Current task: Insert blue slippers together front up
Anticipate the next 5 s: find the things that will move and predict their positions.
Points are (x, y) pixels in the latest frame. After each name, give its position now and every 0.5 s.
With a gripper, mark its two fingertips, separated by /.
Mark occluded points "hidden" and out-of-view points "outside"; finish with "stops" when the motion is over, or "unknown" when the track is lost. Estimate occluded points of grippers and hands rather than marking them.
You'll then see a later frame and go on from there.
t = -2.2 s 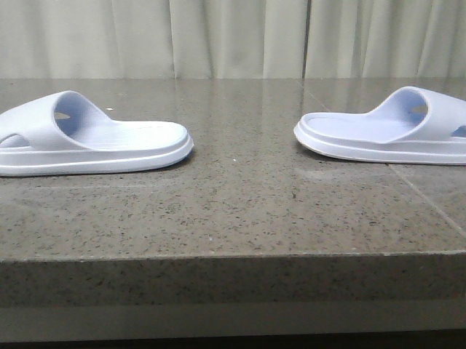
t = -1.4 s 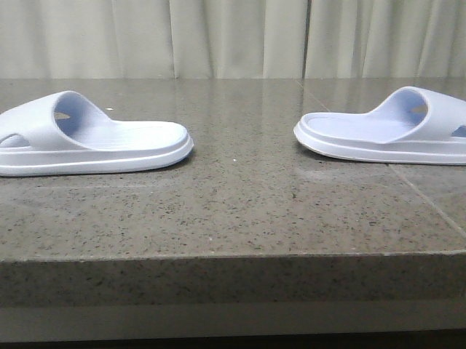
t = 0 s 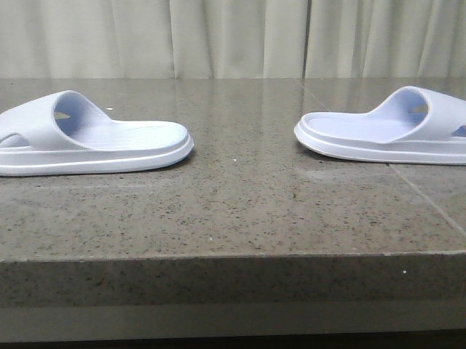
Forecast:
pale blue slipper: (84, 139) (84, 139) (84, 139) (84, 139) (84, 139) (84, 139) (84, 139) (90, 138) (98, 138) (115, 113) (118, 107)
robot's left gripper: outside outside outside outside outside outside outside outside/(7, 132) outside/(2, 141) (23, 80)/(27, 76) (28, 71)/(31, 66)

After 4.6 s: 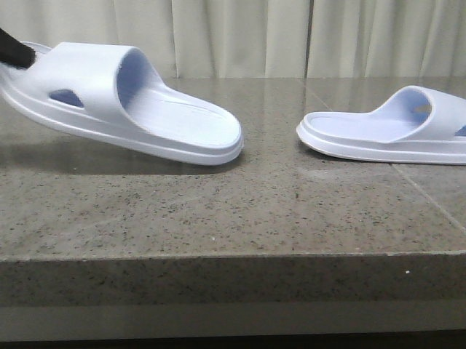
pale blue slipper: (119, 107) (118, 107) (118, 108) (117, 108) (118, 109) (118, 109) (165, 101) (194, 118) (190, 126) (190, 130) (191, 132)
pale blue slipper: (398, 131) (398, 131) (398, 131) (397, 129) (396, 120) (395, 111) (398, 52) (381, 52) (330, 72) (280, 94) (277, 101)
robot's left gripper: (28, 74)/(31, 69) (28, 71)/(31, 66) (28, 72)/(31, 67) (28, 72)/(31, 67) (27, 72)/(31, 67) (28, 71)/(31, 67) (86, 78)/(90, 73) (108, 99)/(112, 95) (105, 104)/(110, 101) (94, 111)/(99, 108) (86, 112)/(91, 108)
robot's right gripper: outside outside outside outside outside outside outside outside (465, 54)/outside (310, 93)/(318, 100) (298, 107)/(305, 113)

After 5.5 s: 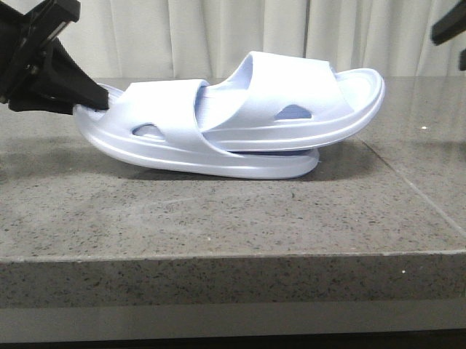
pale blue slipper: (193, 135) (198, 137) (203, 139) stops
robot's left gripper: (106, 110)/(110, 107) (116, 104)/(120, 101) (102, 112)/(124, 94) outside/(38, 55) outside outside outside outside outside outside outside
robot's right gripper: (426, 41)/(450, 65) (452, 40)/outside (450, 40)/outside outside outside outside outside outside stops

